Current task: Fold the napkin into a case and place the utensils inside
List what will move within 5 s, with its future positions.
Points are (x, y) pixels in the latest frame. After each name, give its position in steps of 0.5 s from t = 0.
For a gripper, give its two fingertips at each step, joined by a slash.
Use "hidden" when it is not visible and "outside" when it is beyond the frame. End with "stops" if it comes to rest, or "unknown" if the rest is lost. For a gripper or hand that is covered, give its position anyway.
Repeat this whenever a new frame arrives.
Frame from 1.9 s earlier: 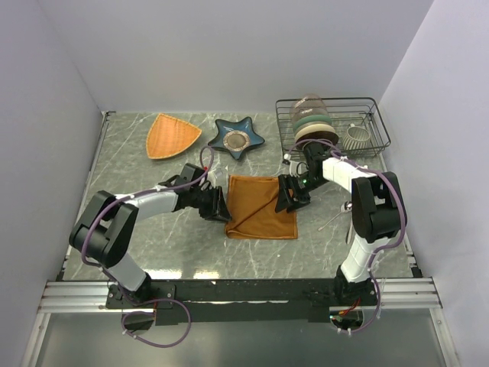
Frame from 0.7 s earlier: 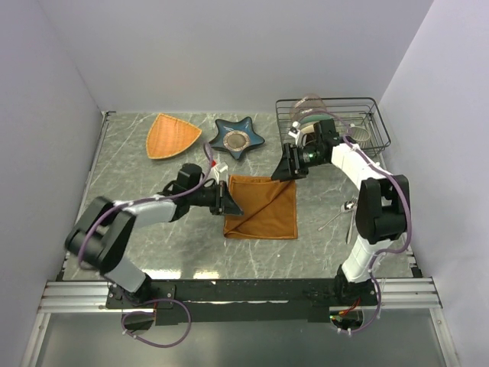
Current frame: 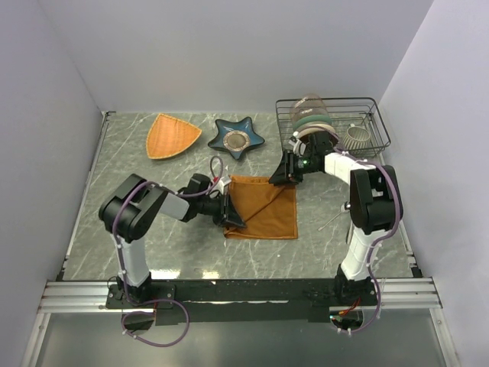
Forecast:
orange-brown cloth napkin: (261, 207) (261, 207) (261, 207) (257, 209) (241, 208) stops
robot's left gripper: (244, 226)/(245, 225) (223, 196)/(229, 194) (227, 211)/(232, 209) (225, 212)/(225, 212) (202, 201)/(202, 201) (203, 208)/(209, 207) (211, 198)/(214, 197) (213, 203)/(217, 203) stops
robot's right gripper: (269, 181)/(274, 184) (287, 192)/(296, 195) (289, 195)/(298, 199) (288, 196)/(297, 199) (279, 206)/(287, 210) (273, 191)/(277, 193) (243, 190)/(246, 191) (260, 182)/(266, 182) (269, 187)/(277, 186) stops

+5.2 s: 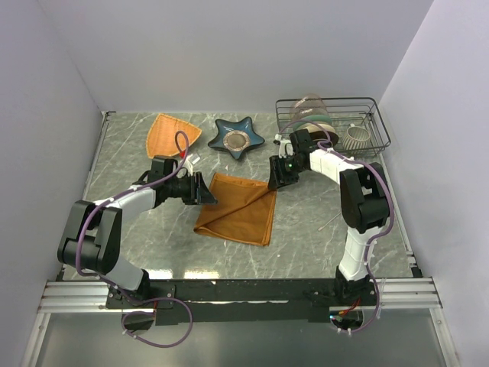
robot's left gripper: (213, 203)/(218, 202) (213, 203)/(218, 203) (213, 203)/(218, 203) (213, 203)/(218, 203) (213, 204)/(218, 203) (214, 203)/(219, 202) (214, 201)/(219, 201) (214, 201)/(219, 201) (214, 201)/(219, 200) (215, 203)/(219, 202) (225, 207)/(225, 207)
robot's right gripper: (269, 188)/(277, 187) (272, 189)/(275, 188) (276, 183)/(276, 183) (276, 184)/(278, 183) (273, 187)/(276, 186) (273, 188)/(277, 186) (272, 187)/(274, 186) (274, 185)/(274, 185) (275, 183)/(275, 183) (275, 181)/(275, 181) (257, 175)/(268, 170)

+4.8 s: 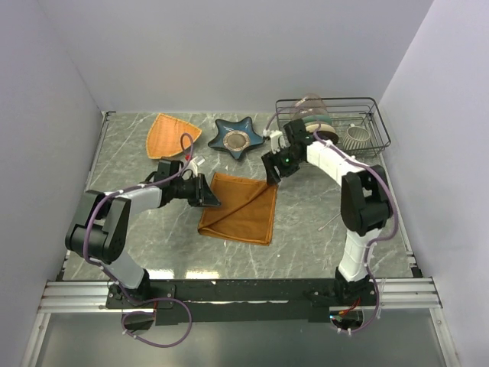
orange-brown cloth napkin: (239, 209) (239, 209) (239, 209) (239, 209) (239, 209) (239, 209) (239, 209) (240, 209) (241, 210) (241, 218) (241, 227)
robot's left gripper: (221, 205)/(221, 205) (226, 213)/(226, 213) (225, 219)/(225, 219) (224, 219)/(224, 219) (225, 219)/(225, 219) (219, 186)/(222, 186) (203, 180)/(209, 178) (201, 208)/(207, 204) (205, 205)/(206, 205) (202, 205)/(207, 202) (199, 212)/(204, 210)
robot's right gripper: (268, 184)/(279, 177) (237, 189)/(244, 189) (244, 191)/(249, 194) (253, 187)/(257, 190) (247, 188)/(251, 190) (243, 167)/(249, 166) (228, 173)/(237, 166) (233, 182)/(241, 174) (251, 191)/(260, 185) (256, 208)/(265, 204) (259, 225)/(268, 224)

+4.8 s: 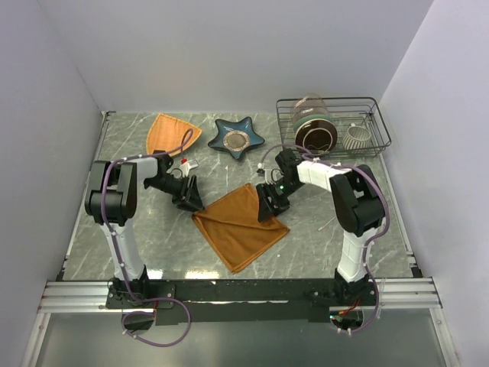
orange-brown cloth napkin: (241, 226) (241, 229) (241, 230) (241, 228) (241, 228) (241, 228) (239, 213) (235, 186) (231, 160) (224, 159) (211, 195)
robot's left gripper: (199, 212)/(205, 209) (201, 215)/(205, 213) (202, 216)/(202, 216) (205, 212)/(205, 212) (206, 211)/(206, 211) (206, 210)/(206, 210) (206, 209)/(206, 209) (205, 208)/(205, 208) (196, 166)/(196, 166) (192, 171)/(192, 171) (190, 226)/(190, 226)
robot's right gripper: (259, 221)/(268, 219) (258, 225)/(267, 225) (259, 220)/(269, 219) (253, 189)/(264, 181) (247, 183)/(255, 172) (241, 193)/(243, 178) (243, 194)/(243, 185) (247, 196)/(247, 196) (245, 153)/(245, 153) (244, 155)/(244, 155) (243, 211)/(243, 211)

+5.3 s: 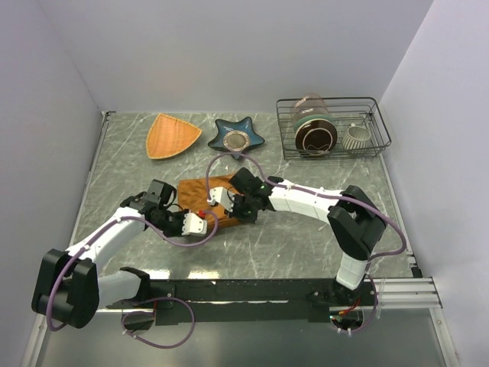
orange-brown cloth napkin: (211, 202) (213, 207) (215, 213) stops
robot's left gripper: (188, 234)/(188, 234) (190, 210)/(190, 224) (188, 185)/(195, 192) (167, 185)/(177, 184) (175, 182)/(182, 180) (184, 184)/(184, 184) (179, 186)/(179, 186) (175, 186)/(183, 186) (171, 182)/(180, 181) stops
robot's right gripper: (242, 221)/(242, 221) (246, 193)/(253, 183) (242, 182)/(252, 179) (238, 185)/(245, 184) (234, 188)/(243, 187) (234, 189)/(244, 187) (236, 187)/(245, 185) (239, 183)/(244, 182) (231, 185)/(235, 184) (219, 199)/(223, 196) (233, 183)/(245, 181)

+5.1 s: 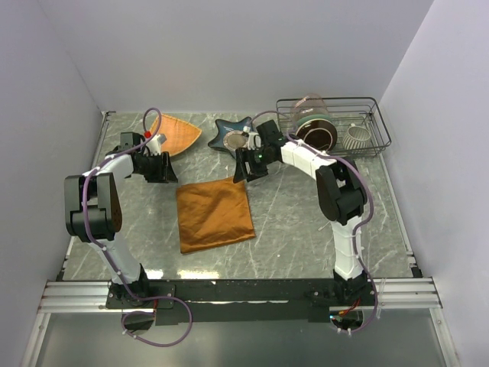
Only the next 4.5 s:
robot's right gripper: (233, 182)/(246, 181) (228, 187)/(240, 189) (213, 198)/(224, 193) (211, 212)/(220, 203) (229, 178)/(236, 177) (229, 187)/(239, 189) (218, 192)/(227, 193) (204, 203)/(211, 199) (220, 182)/(232, 181) (224, 185)/(239, 191)

